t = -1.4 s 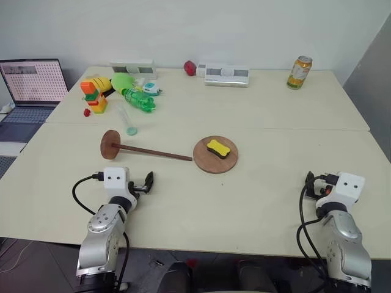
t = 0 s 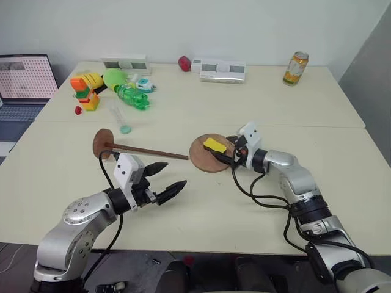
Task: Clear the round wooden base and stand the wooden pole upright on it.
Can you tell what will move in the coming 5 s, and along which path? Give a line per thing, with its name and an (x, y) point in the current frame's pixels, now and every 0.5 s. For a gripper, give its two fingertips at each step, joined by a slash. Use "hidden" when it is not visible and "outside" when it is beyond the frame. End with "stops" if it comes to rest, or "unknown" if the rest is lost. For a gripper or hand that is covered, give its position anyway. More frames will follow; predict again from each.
yellow and black sponge: (215, 146) (214, 147) (233, 136) (293, 145) (312, 151) (318, 154) hidden (316, 153) (316, 153) (315, 152) (312, 151)
wooden pole with disc top: (132, 148) (131, 148) (137, 146) (128, 149) (131, 148) (138, 145) (139, 145) (137, 146) (136, 146) (121, 138) (164, 103)
left gripper: (187, 181)/(169, 163) (187, 182)/(168, 165) (198, 176)/(180, 155) (232, 177)/(224, 147) (207, 163)/(203, 146) (167, 145)/(164, 147) (136, 137)/(135, 145) (133, 132)/(131, 143) (131, 134)/(129, 141) (116, 128)/(116, 134) (167, 95)/(165, 97)
right gripper: (211, 151)/(225, 137) (210, 155)/(222, 143) (229, 141)/(241, 135) (288, 150)/(301, 147) (275, 157)/(288, 145) (241, 161)/(253, 139) (221, 171)/(229, 141) (221, 170)/(230, 139) (222, 166)/(233, 136) (224, 160)/(236, 132) (223, 162)/(240, 139)

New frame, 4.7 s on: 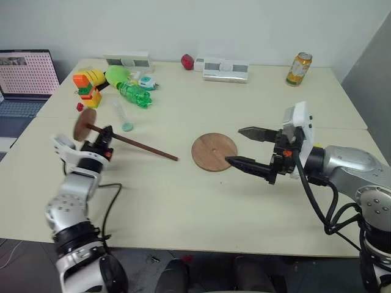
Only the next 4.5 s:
yellow and black sponge: (314, 152) (310, 150) stops
wooden pole with disc top: (114, 135) (197, 83) (217, 86) (216, 87) (213, 88) (213, 89) (211, 94) (206, 100) (208, 100) (210, 98)
left gripper: (111, 126)/(110, 131) (205, 75)/(202, 74) (227, 83)/(224, 80) (227, 87)/(223, 83) (224, 88)/(220, 84) (223, 89)/(220, 85) (221, 94)/(218, 90) (215, 107)/(211, 104) (212, 133)/(208, 127) (212, 143)/(206, 136)
right gripper: (225, 158)/(238, 131) (222, 164)/(242, 145) (226, 161)/(250, 146) (229, 161)/(253, 146) (229, 161)/(253, 148) (229, 161)/(254, 149) (230, 162)/(255, 150) (230, 163)/(255, 151) stops

